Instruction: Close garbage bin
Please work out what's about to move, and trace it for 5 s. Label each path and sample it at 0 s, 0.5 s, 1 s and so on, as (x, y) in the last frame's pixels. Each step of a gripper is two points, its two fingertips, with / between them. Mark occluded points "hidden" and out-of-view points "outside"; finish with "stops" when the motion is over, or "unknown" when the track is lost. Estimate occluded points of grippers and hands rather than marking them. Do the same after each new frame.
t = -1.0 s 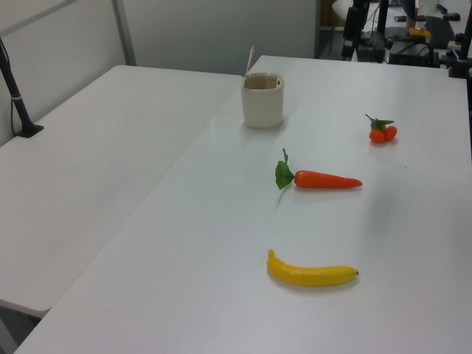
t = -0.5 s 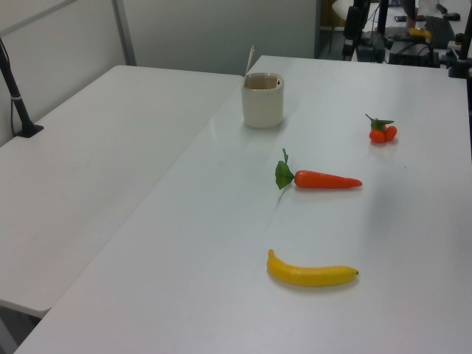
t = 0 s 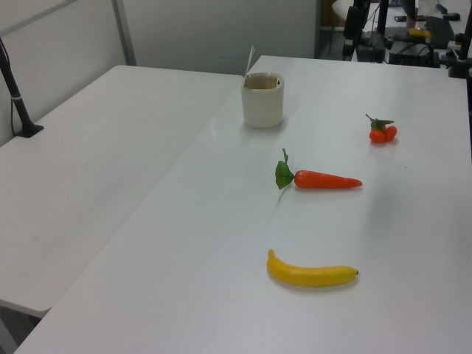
gripper: (354, 45)/(346, 55) (352, 47)/(347, 56) (349, 54)/(348, 56) (345, 53)/(345, 53) (327, 49)/(327, 49) (295, 34)/(295, 34) (277, 33)/(277, 33) (258, 29)/(257, 30) (251, 37)/(250, 37) (246, 41)/(246, 41) (247, 45)/(246, 45)

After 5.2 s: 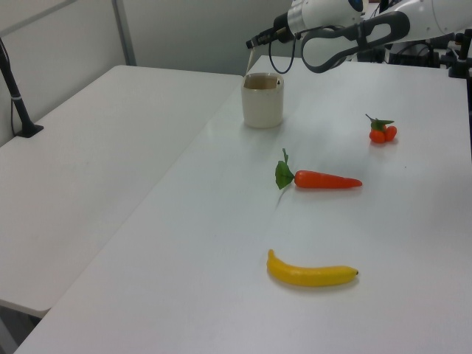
gripper: (249, 45)/(249, 45) (253, 51)/(253, 51) (262, 62)/(262, 62) (272, 77)/(272, 77) (274, 78)/(273, 78) (274, 78)/(274, 78) (274, 59)/(274, 59) (294, 45)/(293, 45) (352, 35)/(342, 40) (390, 26)/(378, 31) (376, 38)/(366, 47)

